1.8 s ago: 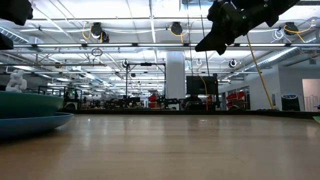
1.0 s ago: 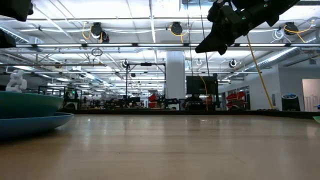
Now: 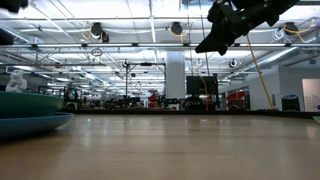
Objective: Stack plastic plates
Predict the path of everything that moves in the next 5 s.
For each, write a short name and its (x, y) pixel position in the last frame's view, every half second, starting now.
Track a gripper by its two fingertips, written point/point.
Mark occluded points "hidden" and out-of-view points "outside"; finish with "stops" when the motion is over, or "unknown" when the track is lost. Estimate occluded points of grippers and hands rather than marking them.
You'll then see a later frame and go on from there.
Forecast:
translucent green plastic plate: (318, 120) (318, 120) (318, 120) (318, 120) (318, 120) (318, 120) (317, 120) (317, 120) (316, 120) (314, 119) (309, 114)
robot's left gripper: outside (28, 41)/(10, 39) outside (103, 5)/(93, 3) (119, 7)/(115, 5) (116, 19)/(113, 17) (112, 25)/(109, 23) stops
robot's right gripper: (196, 49)/(196, 50) (195, 48)/(195, 49) (196, 34)/(196, 36) (208, 21)/(208, 24) (223, 38)/(223, 41) (319, 78)/(319, 78) outside outside (319, 118)/outside outside outside

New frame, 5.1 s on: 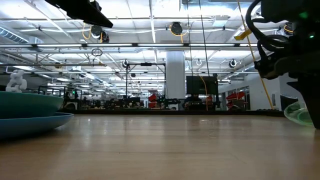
translucent green plastic plate: (308, 114) (302, 120) (298, 119) (275, 105) (221, 85) (149, 56) (70, 29) (27, 4) (10, 39) (11, 55) (12, 71)
robot's left gripper: (112, 26)/(108, 23) (112, 26)/(108, 23) (112, 26)/(108, 23) (107, 20)/(103, 18) outside outside outside outside outside outside outside
robot's right gripper: outside (310, 116)/(310, 116) (305, 115)/(305, 115) (268, 87)/(268, 87) (215, 50)/(215, 50) (141, 16)/(141, 16) outside outside outside (1, 39)/(1, 39) (11, 50)/(11, 50)

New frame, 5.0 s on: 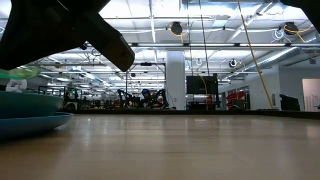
translucent green plastic plate: (12, 71) (11, 81) (10, 89) hidden hidden hidden hidden hidden hidden hidden hidden
robot's left gripper: outside outside outside outside outside outside outside outside outside (128, 11)/(127, 8) (103, 13)/(101, 9)
robot's right gripper: (11, 50)/(11, 50) (16, 54)/(12, 49) (10, 42)/(6, 30) (41, 62)/(41, 56) (38, 79)/(38, 74) (52, 41)/(56, 38) (113, 41)/(112, 40) (171, 29)/(171, 29) (188, 27)/(188, 27) (221, 23)/(221, 23) (243, 27)/(243, 27)

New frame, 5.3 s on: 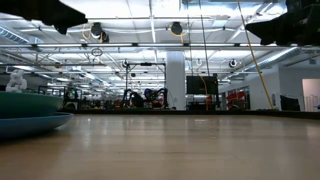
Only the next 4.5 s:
robot's left gripper: (89, 20)/(86, 16) (73, 23)/(70, 19) (79, 40)/(76, 36) (82, 42)/(80, 38) stops
robot's right gripper: (246, 31)/(246, 31) (250, 29)/(250, 29) (254, 24)/(254, 24) (254, 16)/(254, 16) (254, 20)/(253, 20) stops

